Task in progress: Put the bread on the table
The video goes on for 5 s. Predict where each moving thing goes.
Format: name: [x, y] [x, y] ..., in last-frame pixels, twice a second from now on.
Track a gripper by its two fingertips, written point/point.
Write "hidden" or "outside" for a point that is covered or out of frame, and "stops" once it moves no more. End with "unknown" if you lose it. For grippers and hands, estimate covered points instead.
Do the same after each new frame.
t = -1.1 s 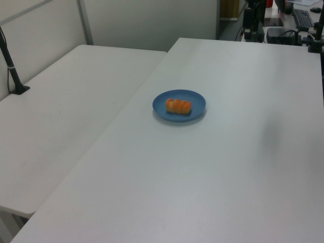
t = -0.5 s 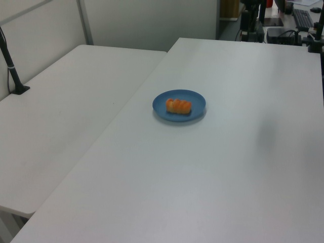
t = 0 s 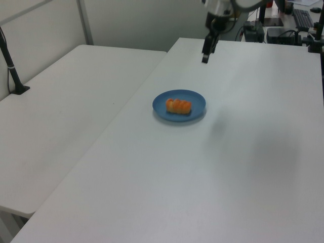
orange bread roll: [178, 106] [178, 106] [178, 106] [177, 105] [178, 102] [191, 105] [214, 146] [236, 175] [242, 182] stops
gripper: [211, 53]/[205, 63] [188, 84]/[182, 95] [183, 100]/[178, 112] [182, 102]/[178, 111] [178, 97]/[176, 100] [192, 101]/[190, 105] [217, 142]/[216, 148] [238, 170]/[239, 178] [244, 167]/[246, 187] [230, 121]/[228, 141] [234, 57]/[228, 70]

